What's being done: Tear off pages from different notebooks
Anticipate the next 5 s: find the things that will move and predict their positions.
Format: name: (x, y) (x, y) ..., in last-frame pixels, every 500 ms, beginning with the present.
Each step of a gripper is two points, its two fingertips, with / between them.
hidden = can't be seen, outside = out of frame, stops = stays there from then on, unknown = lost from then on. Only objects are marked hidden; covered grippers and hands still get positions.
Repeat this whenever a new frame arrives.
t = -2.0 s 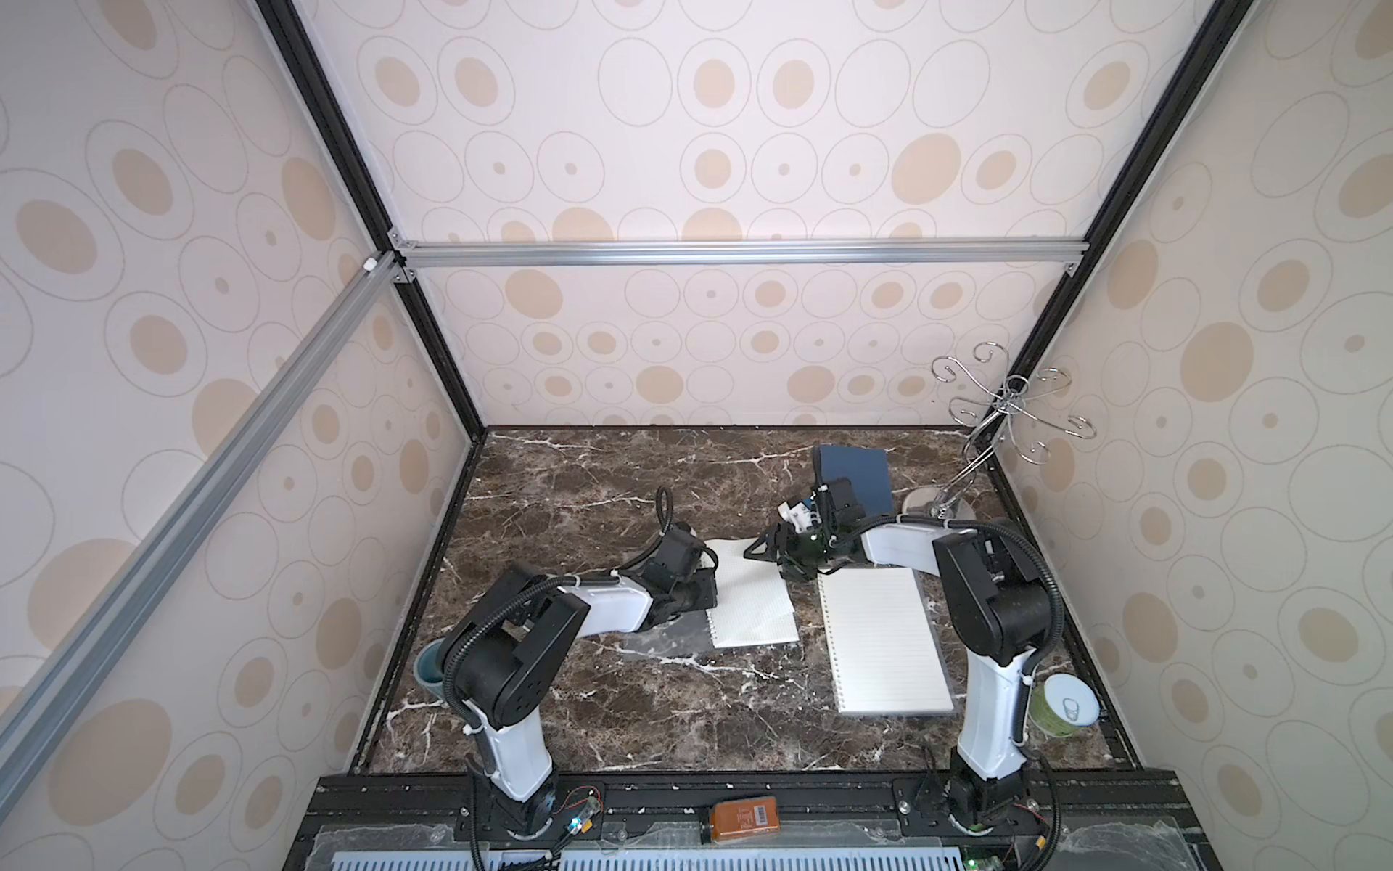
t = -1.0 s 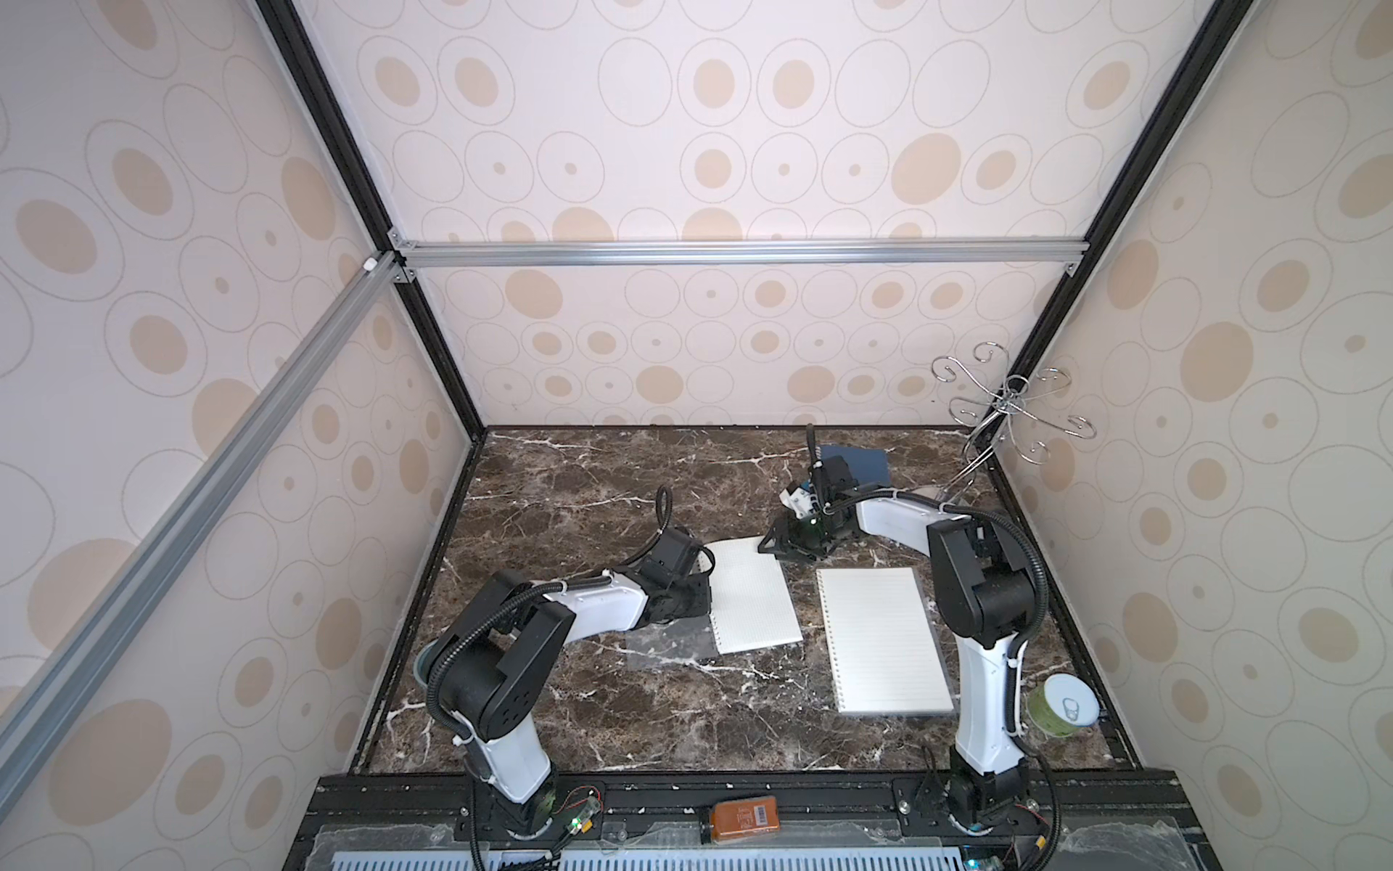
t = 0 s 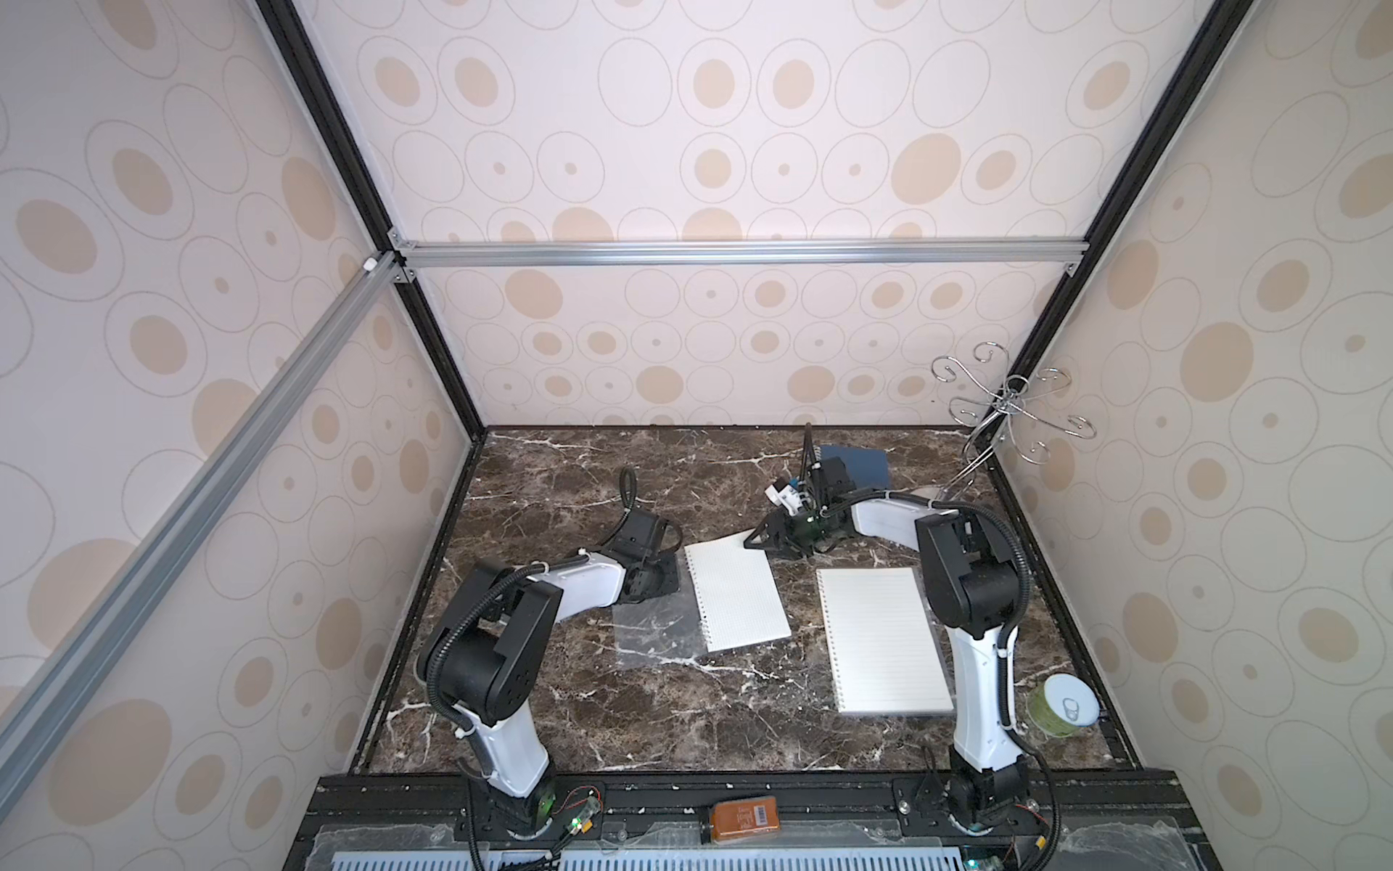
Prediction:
small spiral notebook with translucent cover: (699, 601) (699, 599) (700, 598) (701, 597) (705, 598) (708, 598) (711, 598) (718, 594) (724, 593) (722, 587) (720, 581)
small white notebook page: (736, 592) (736, 588) (737, 583) (739, 580) (743, 585) (746, 589) (750, 591) (758, 589) (755, 597) (732, 610) (710, 623)
left gripper: (675, 590)/(675, 579) (672, 592)/(672, 581) (670, 593)/(670, 582) (671, 590)/(671, 579) (683, 566)/(687, 557) (696, 543)/(702, 536) (707, 533)/(716, 526) (717, 538)/(726, 531) (724, 538)/(733, 531) (730, 537)/(738, 529) (736, 536)/(744, 527)
right gripper: (742, 542)/(753, 549) (739, 535)/(748, 542) (736, 528)/(744, 535) (732, 526)/(740, 534) (726, 542)/(739, 557) (720, 559)/(738, 580) (716, 570)/(738, 596) (717, 580)/(737, 606) (718, 604)/(734, 621) (707, 629)/(724, 644) (696, 653)/(714, 666)

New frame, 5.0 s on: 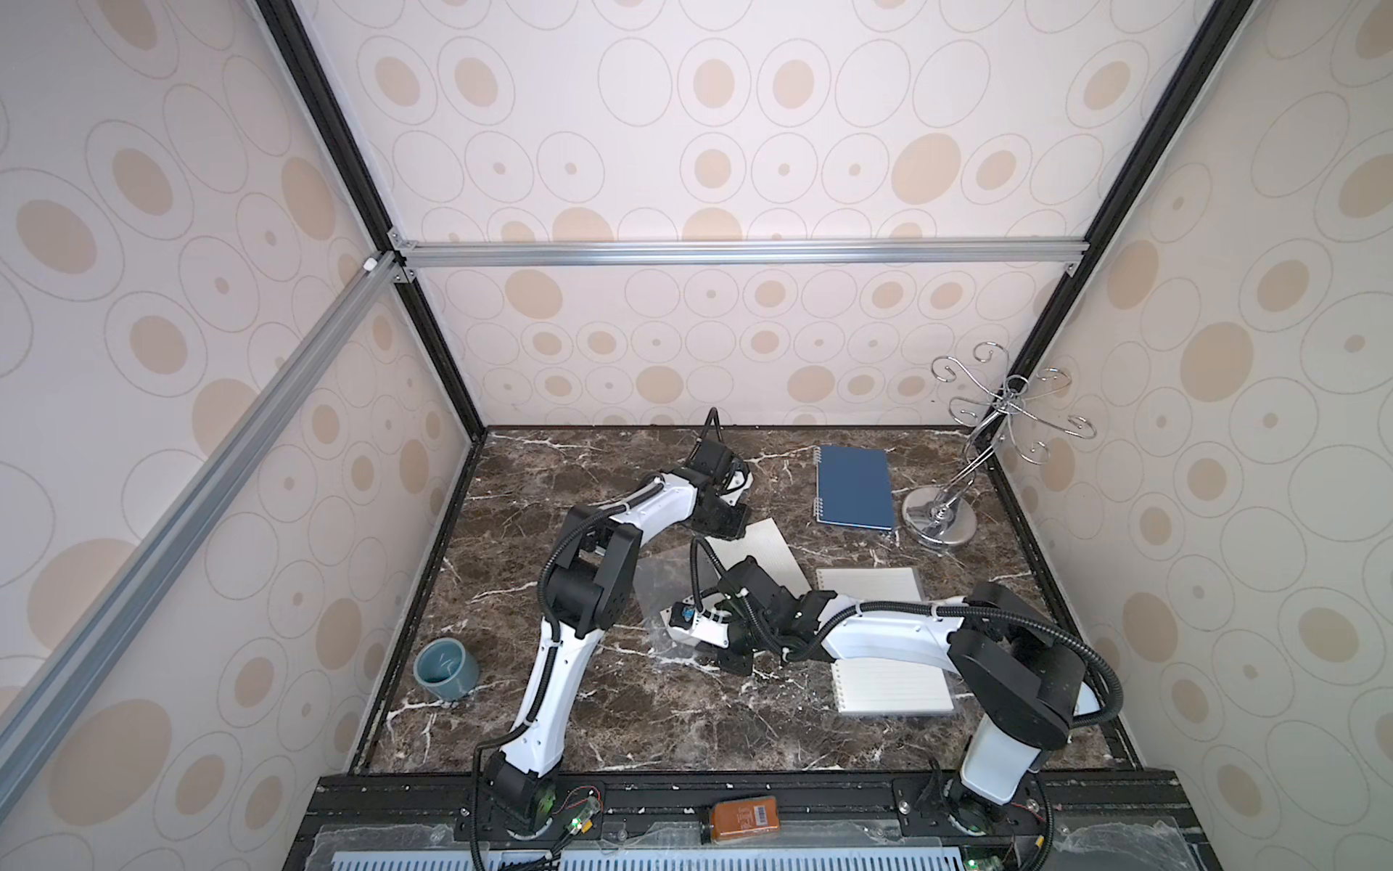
small spiral notebook with translucent cover: (720, 581) (719, 579) (718, 574) (714, 558) (711, 542) stops
small white notebook page: (710, 623) (701, 653) (694, 675) (691, 662) (689, 650) (659, 647) (610, 636) (590, 633) (591, 642) stops
left gripper: (736, 536)/(744, 527) (736, 533)/(744, 525) (733, 527)/(742, 518) (718, 505)/(727, 497) (703, 483)/(713, 477) (636, 432)/(649, 425) (582, 442)/(595, 435) (577, 480)/(589, 473) (584, 499)/(596, 491) (592, 518)/(603, 510) (616, 534)/(624, 524)
right gripper: (696, 653)/(714, 666) (695, 681)/(715, 698) (693, 698)/(716, 719) (686, 672)/(716, 698) (680, 646)/(716, 677) (646, 625)/(689, 657) (600, 596)/(636, 623) (591, 577)/(621, 599) (605, 571)/(633, 589) (618, 564)/(644, 579) (662, 552)/(682, 567)

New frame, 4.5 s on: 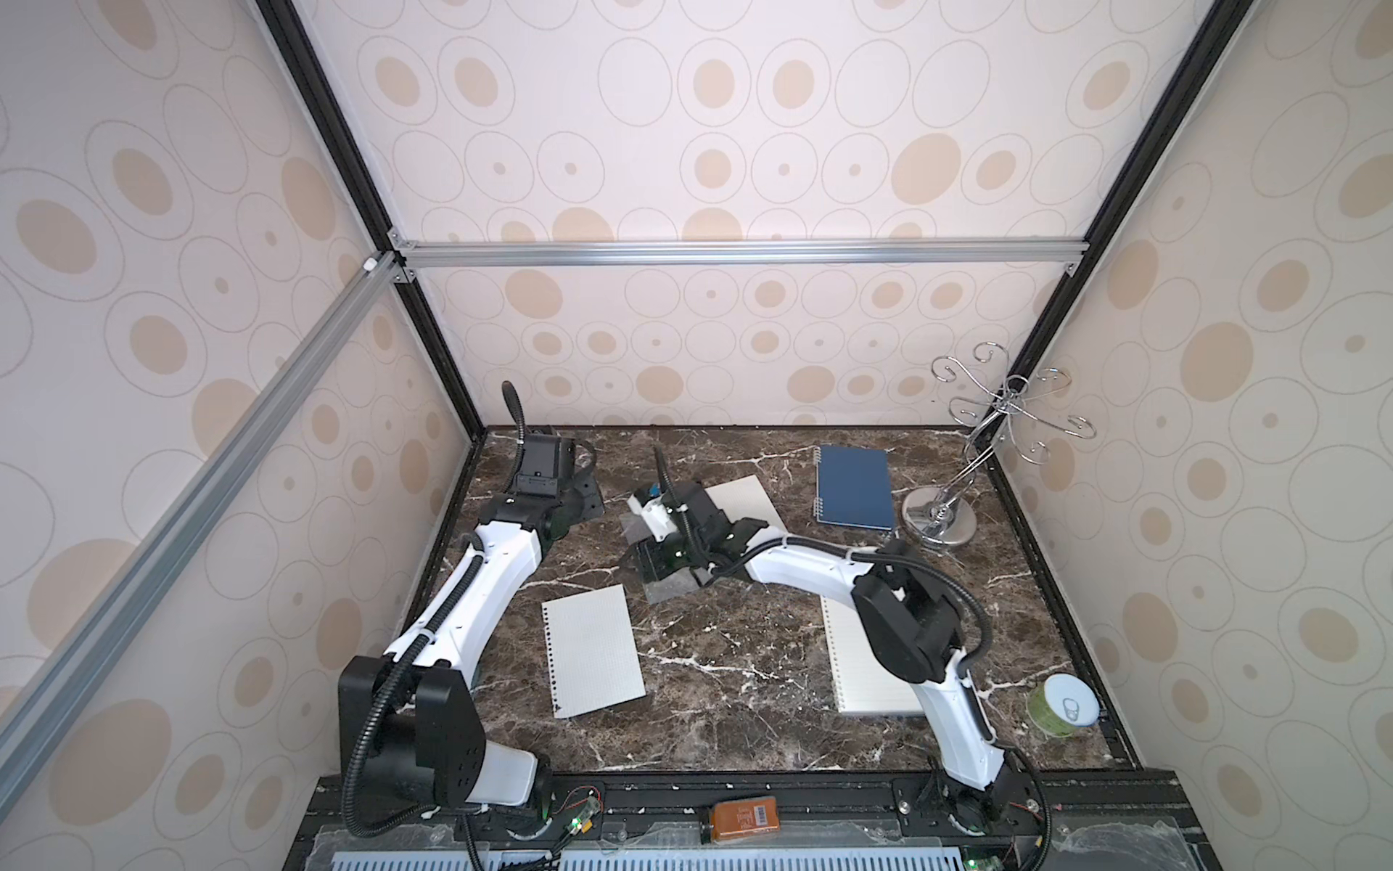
left gripper: (592, 518)/(603, 510) (616, 534)/(624, 524) (640, 549)/(645, 539) (659, 559)/(662, 548) (659, 544)/(662, 536) (651, 499)/(659, 492) (655, 499)/(664, 492) (651, 518)/(657, 512) (674, 556)/(678, 546) (685, 571)/(687, 559) (687, 571)/(690, 558)
right gripper: (618, 564)/(644, 579) (662, 552)/(682, 567) (705, 539)/(719, 554) (740, 529)/(749, 544) (742, 531)/(753, 544) (742, 540)/(755, 553) (753, 560)/(768, 573) (742, 586)/(755, 599) (742, 542)/(755, 554) (739, 530)/(755, 544) (734, 538)/(755, 558)

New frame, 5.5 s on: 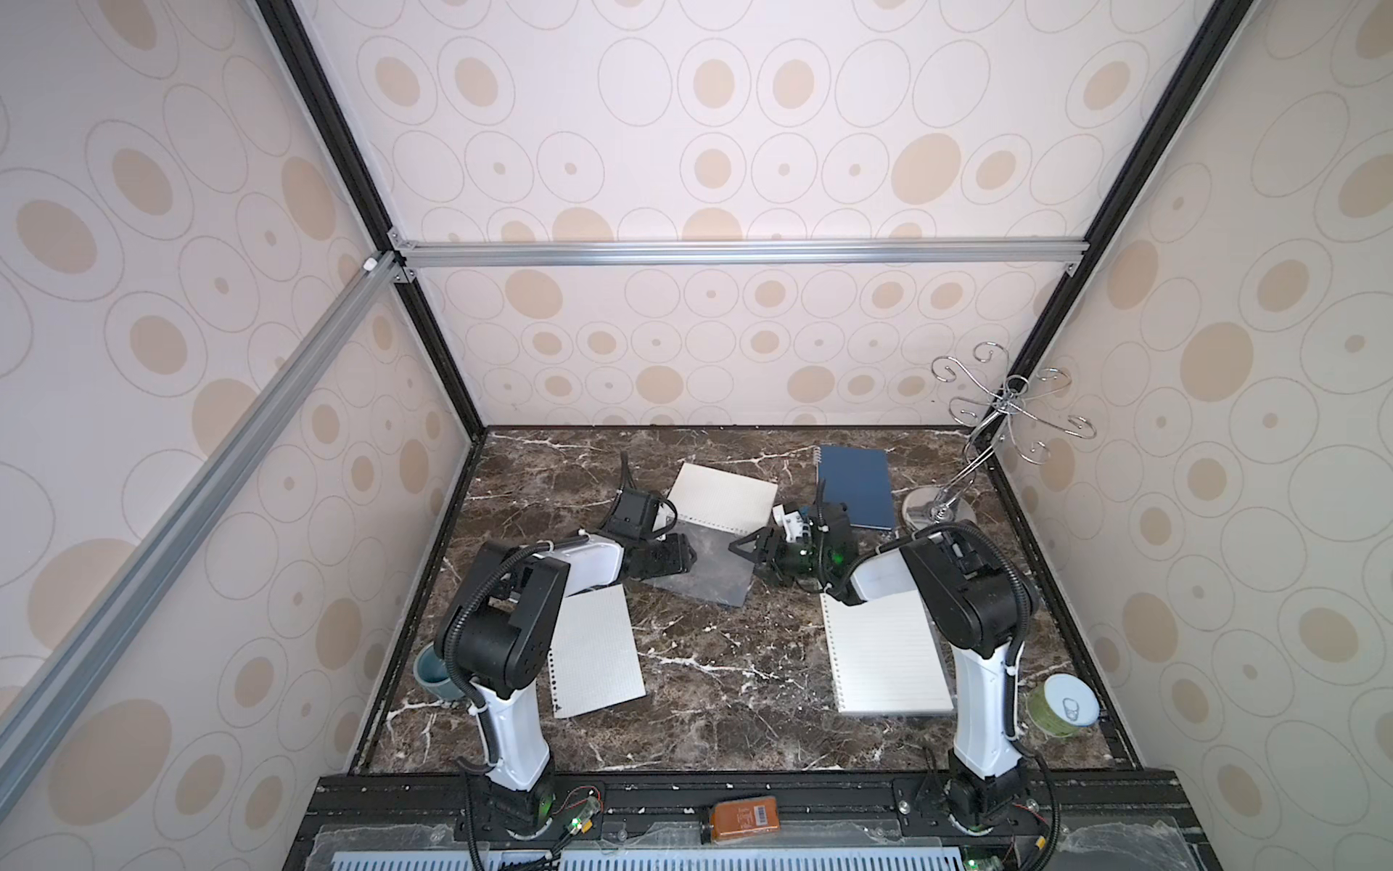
small spiral notebook with translucent cover: (710, 533) (705, 529) (710, 506) (711, 484) (710, 479) (706, 479) stops
left gripper: (690, 571)/(692, 557) (681, 535)/(689, 511) (676, 523)/(687, 495) (673, 526)/(686, 498) (673, 527)/(686, 499) (673, 529)/(686, 500) (677, 528)/(688, 502) (688, 520)/(697, 500) (699, 498)/(707, 487) (710, 470)/(718, 462) (698, 479)/(707, 473)
right gripper: (729, 547)/(755, 573) (723, 540)/(749, 571) (719, 516)/(736, 546) (726, 488)/(736, 514) (727, 478)/(736, 508) (729, 463)/(737, 493) (739, 443)/(743, 471) (739, 442)/(750, 466) (736, 464)/(756, 485) (731, 481)/(753, 505) (695, 495)/(718, 517)

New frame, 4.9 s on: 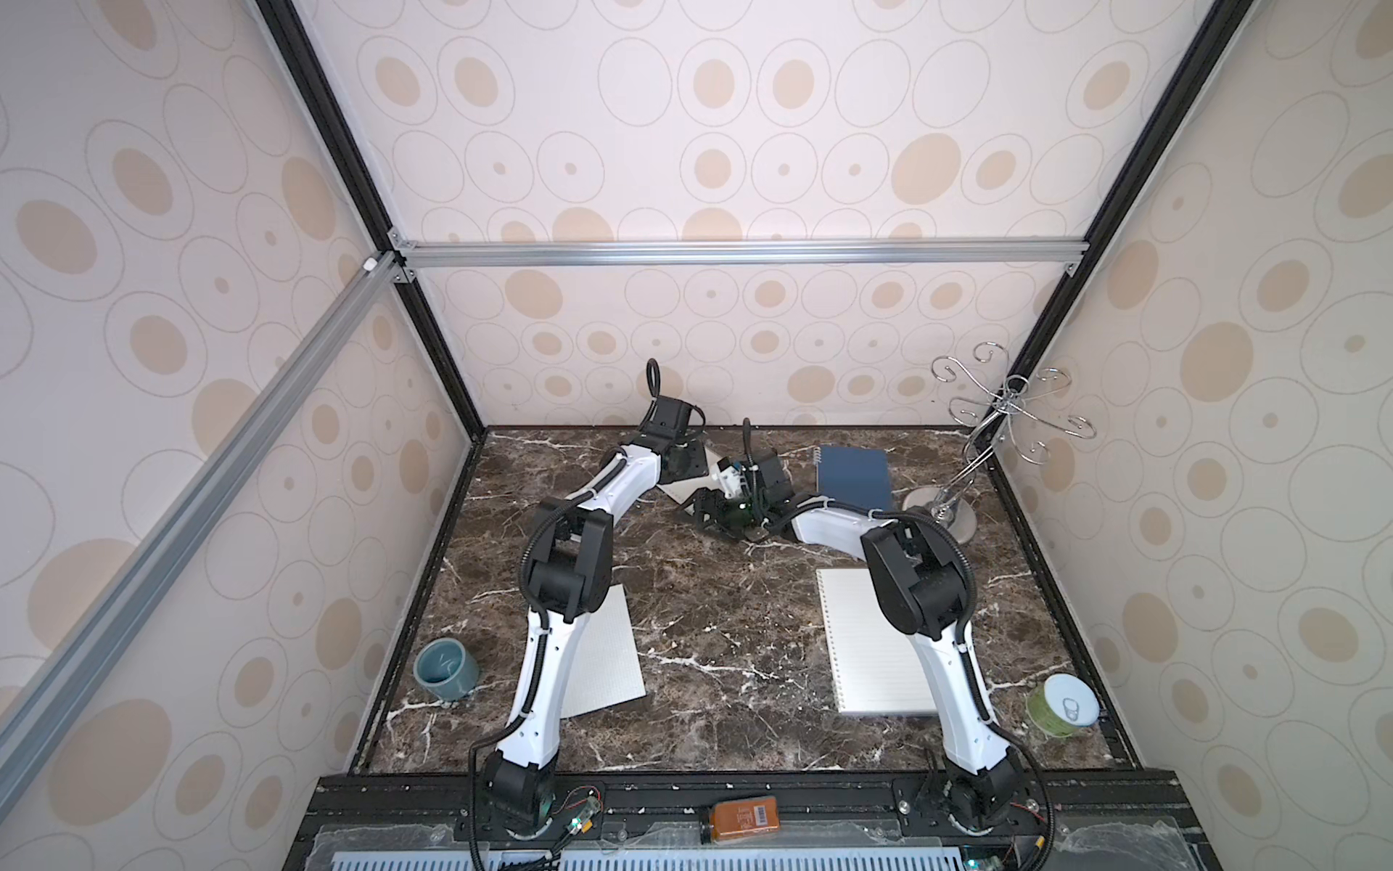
small spiral notebook with translucent cover: (696, 475) (701, 477) (674, 486) (647, 494) (620, 503) (610, 503) stops
large white spiral notebook: (884, 640) (884, 640) (884, 640) (884, 640) (884, 640) (884, 640) (884, 640) (884, 640) (863, 633) (822, 614) (781, 596)
large white notebook page: (884, 640) (884, 640) (884, 640) (884, 640) (884, 640) (884, 640) (884, 640) (884, 640) (863, 633) (822, 614) (781, 596)
left gripper: (699, 477)/(707, 470) (696, 488)/(705, 481) (672, 497)/(680, 490) (647, 507)/(656, 499) (623, 516)/(631, 507) (612, 484)/(622, 475) (660, 513)/(670, 493) (714, 554)/(724, 529) (731, 571)/(741, 546) (735, 581)/(742, 561) (739, 592)/(744, 576)
right gripper: (686, 505)/(710, 529) (731, 453)/(751, 466) (699, 470)/(721, 481) (667, 486)/(691, 495) (635, 503)/(662, 510) (681, 491)/(702, 499) (792, 547)/(805, 563) (880, 595)/(876, 620) (879, 600)/(874, 623) (834, 587)/(839, 603) (788, 573)/(804, 583)

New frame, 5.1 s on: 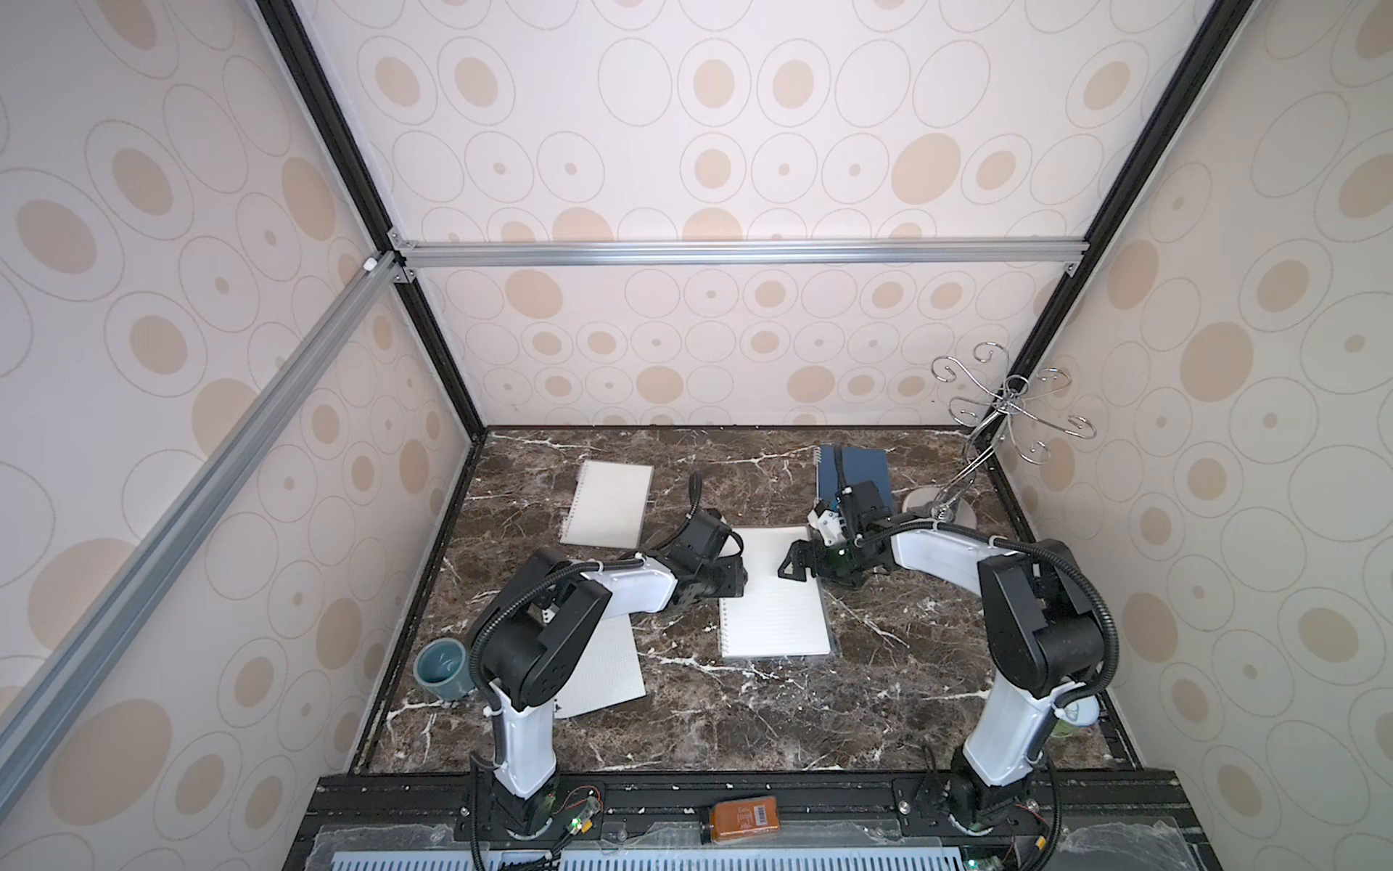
right gripper: (779, 571)/(797, 579) (779, 573)/(797, 579) (781, 571)/(797, 579) (784, 584)/(801, 592) (786, 584)/(801, 592) (786, 581)/(801, 590) (779, 567)/(797, 578) (763, 559)/(784, 570) (758, 546)/(780, 559) (745, 544)/(767, 557) (744, 541)/(766, 554)

